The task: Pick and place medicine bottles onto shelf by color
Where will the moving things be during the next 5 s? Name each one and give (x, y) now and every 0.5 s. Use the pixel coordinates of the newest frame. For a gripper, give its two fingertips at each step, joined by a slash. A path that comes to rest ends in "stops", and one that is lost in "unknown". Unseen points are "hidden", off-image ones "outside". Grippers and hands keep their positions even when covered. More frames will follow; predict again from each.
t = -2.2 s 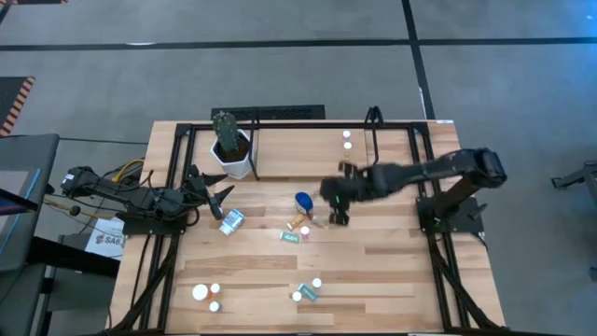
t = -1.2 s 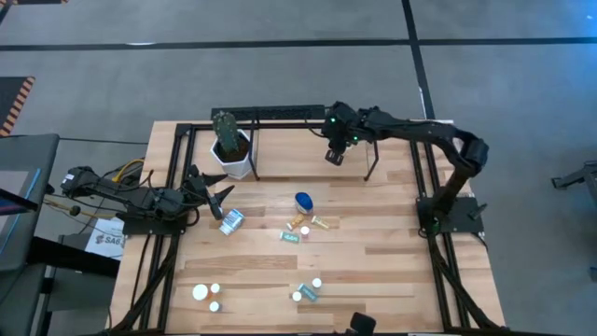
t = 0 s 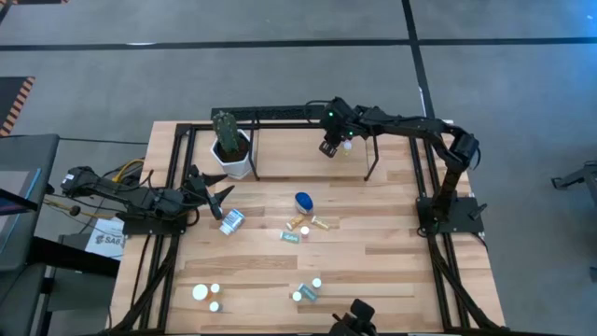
robot's left gripper: (228, 176)/(234, 186) (228, 176)/(234, 186) (228, 176)/(234, 186) (228, 176)/(234, 186) (228, 176)/(234, 186) (228, 176)/(234, 186) (229, 176)/(235, 187) (232, 179)/(236, 189) (225, 167)/(228, 175) (222, 163)/(226, 169) (219, 162)/(223, 165)
robot's right gripper: (326, 138)/(330, 132) (327, 139)/(331, 133) (327, 139)/(331, 133) (327, 139)/(332, 132) (326, 135)/(332, 126) (325, 117)/(332, 107) (332, 110)/(338, 100) (338, 107)/(346, 96) stops

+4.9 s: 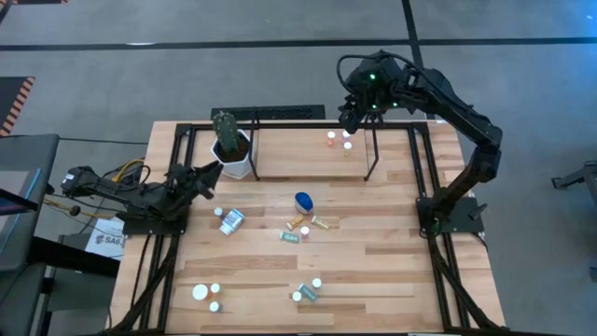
robot's left gripper: (219, 162)/(223, 165) (215, 159)/(220, 162) (217, 161)/(221, 163) (215, 160)/(219, 161) (223, 165)/(225, 167) (240, 177)/(242, 181) (233, 215)/(240, 219) (218, 211)/(226, 214) (212, 208)/(221, 210) stops
robot's right gripper: (338, 109)/(346, 100) (338, 109)/(346, 100) (338, 109)/(346, 100) (338, 110)/(346, 100) (339, 111)/(347, 101) (350, 123)/(357, 113) (357, 138)/(362, 127) (357, 140)/(361, 128) (359, 135)/(364, 123) stops

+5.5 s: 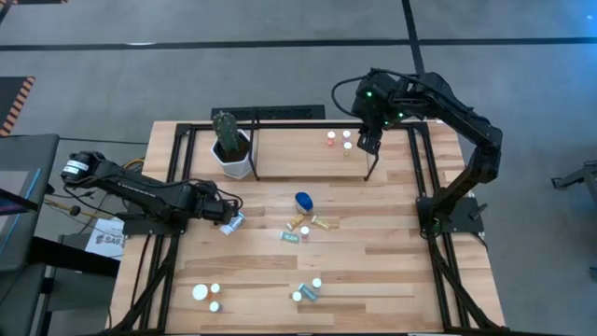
robot's left gripper: (218, 209)/(224, 209) (229, 202)/(234, 202) (263, 193)/(268, 194) (280, 168)/(285, 170) (280, 160)/(284, 162) (286, 162)/(290, 164) (285, 168)/(290, 171) (302, 158)/(305, 161) (303, 155)/(306, 159) (305, 156)/(307, 161) (297, 143)/(299, 147)

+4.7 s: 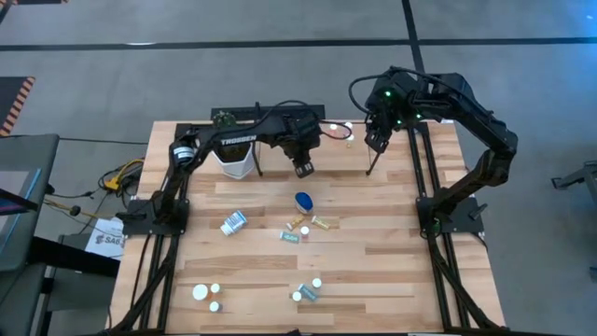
robot's left gripper: (302, 155)/(304, 159) (292, 136)/(294, 140) (287, 132)/(288, 137) (283, 135)/(284, 140) (283, 135)/(284, 140) (283, 134)/(285, 140) (284, 132)/(286, 140) (287, 129)/(290, 137) (288, 158)/(290, 168) (284, 194)/(286, 205) (233, 211)/(237, 223)
robot's right gripper: (367, 133)/(373, 122) (366, 132)/(372, 121) (366, 132)/(372, 121) (364, 131)/(371, 121) (364, 131)/(371, 121) (364, 131)/(371, 121) (365, 131)/(371, 121) (368, 134)/(374, 123) (368, 134)/(374, 123) (361, 128)/(368, 118) (353, 121)/(360, 111)

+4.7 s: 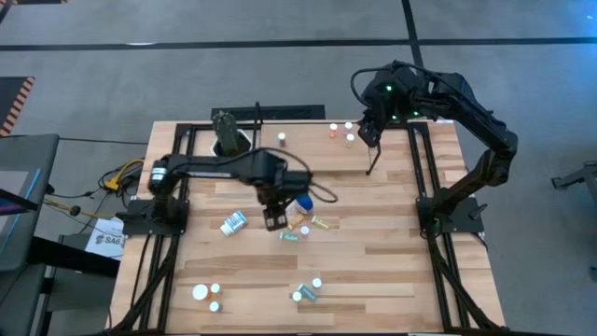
robot's left gripper: (271, 200)/(274, 212) (211, 225)/(217, 235) (215, 249)/(219, 259) (212, 262)/(215, 273) (214, 280)/(216, 296) (216, 279)/(218, 295) (219, 281)/(220, 289) (230, 275)/(231, 281) (261, 247)/(262, 252) (279, 205)/(280, 210) (283, 176)/(284, 181)

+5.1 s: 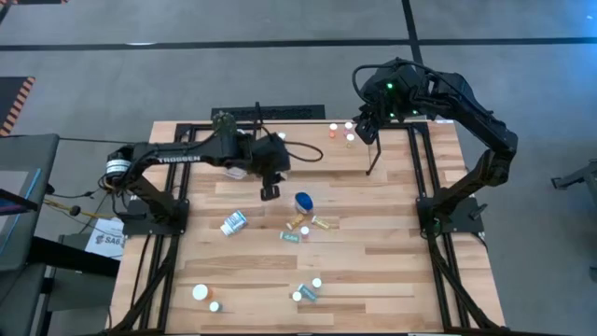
robot's left gripper: (282, 172)/(283, 177) (281, 168)/(281, 173) (285, 158)/(286, 162) (284, 149)/(284, 154) (279, 144)/(280, 149) (279, 143)/(280, 150) (280, 137)/(282, 145) (278, 133)/(280, 142) (284, 161)/(286, 171) (298, 201)/(303, 212) (268, 240)/(275, 250)

